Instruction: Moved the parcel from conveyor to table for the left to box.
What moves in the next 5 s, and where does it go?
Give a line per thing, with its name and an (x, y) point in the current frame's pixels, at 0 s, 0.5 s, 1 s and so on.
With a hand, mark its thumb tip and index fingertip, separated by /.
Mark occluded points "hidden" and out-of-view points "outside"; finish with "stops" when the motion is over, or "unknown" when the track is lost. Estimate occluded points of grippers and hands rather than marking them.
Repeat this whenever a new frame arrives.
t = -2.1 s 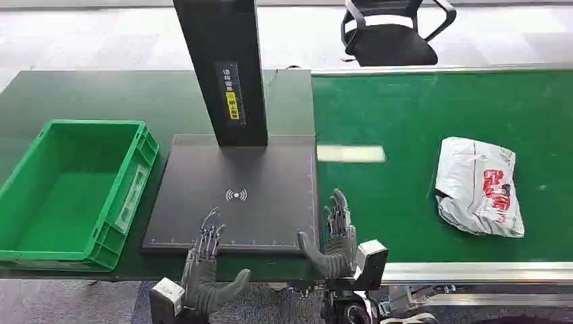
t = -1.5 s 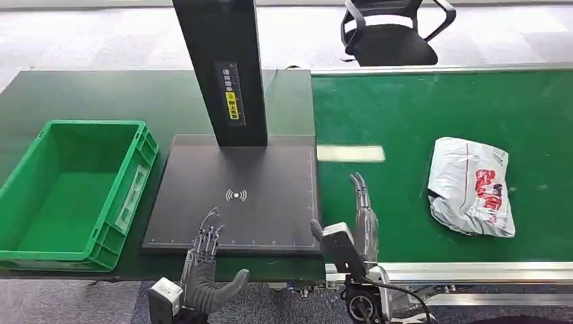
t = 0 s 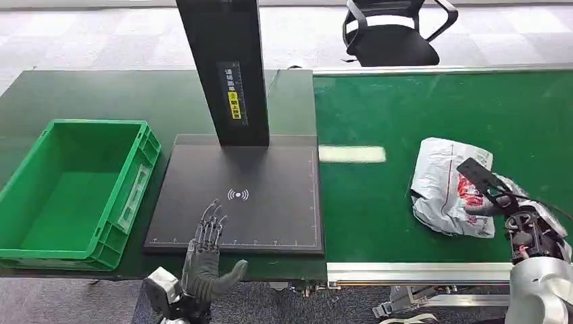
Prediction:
white plastic parcel with red print: (454, 187) (448, 187) (445, 179) (446, 167) (428, 154) (341, 143) (266, 137) (239, 159) (227, 195) (229, 200) (229, 200)
left robot hand: (244, 262)/(217, 201) (248, 256)/(223, 197) (248, 256)/(223, 198) (245, 258)/(218, 202) (243, 260)/(216, 205) (246, 261)/(219, 206) (249, 262)/(222, 206) (249, 264)/(221, 208) (236, 262)/(206, 213) (184, 242)/(138, 211) (162, 230)/(79, 206)
right robot hand: (466, 209)/(491, 176) (446, 227)/(473, 197) (445, 210)/(469, 184) (456, 169)/(475, 147) (448, 132)/(461, 112) (363, 112)/(367, 87) (285, 102)/(285, 71) (244, 133)/(255, 98) (232, 179)/(254, 140) (263, 178)/(280, 146) (288, 193)/(300, 162)

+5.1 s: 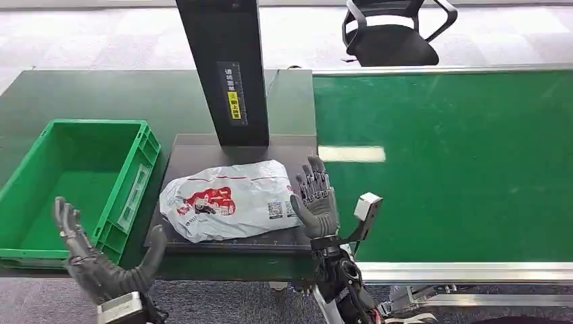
white plastic parcel with red print: (229, 200) (231, 201) (231, 199) (230, 193) (228, 187) (221, 188) (144, 179) (102, 151) (100, 140) (109, 142) (112, 145)
left robot hand: (158, 228)/(68, 205) (222, 241)/(178, 200) (259, 241)/(244, 195) (256, 225)/(243, 191) (252, 209)/(242, 186) (241, 200)/(233, 184) (152, 190)/(123, 171) (98, 150)/(67, 133) (99, 136)/(71, 119) (115, 133)/(65, 98) (118, 134)/(62, 100)
right robot hand: (293, 197)/(304, 166) (301, 196)/(310, 165) (307, 197)/(313, 166) (308, 199)/(314, 168) (310, 201)/(314, 171) (311, 202)/(316, 172) (314, 204)/(320, 175) (316, 204)/(321, 173) (320, 208)/(325, 176) (323, 210)/(329, 178) (325, 212)/(331, 180)

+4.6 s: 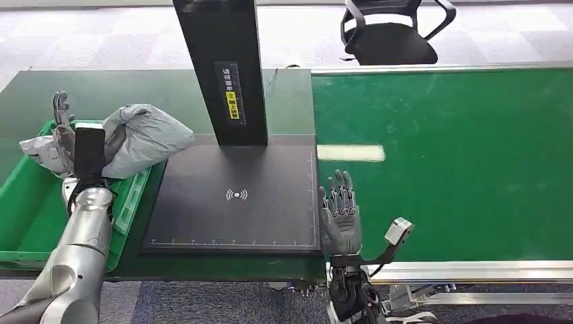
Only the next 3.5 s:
white plastic parcel with red print: (111, 143) (113, 145) (123, 150) (121, 147) (94, 128) (29, 133) (39, 160) (50, 186)
left robot hand: (119, 132)/(63, 93) (118, 134)/(62, 101) (136, 141)/(119, 116) (133, 141)/(119, 122) (81, 130)/(52, 104) (21, 141)/(2, 113) (65, 162)/(20, 127) (108, 182)/(39, 140)
right robot hand: (323, 210)/(330, 178) (325, 213)/(331, 180) (329, 218)/(336, 184) (334, 218)/(339, 184) (338, 217)/(342, 183) (346, 216)/(351, 183) (347, 215)/(355, 183) (347, 215)/(360, 184)

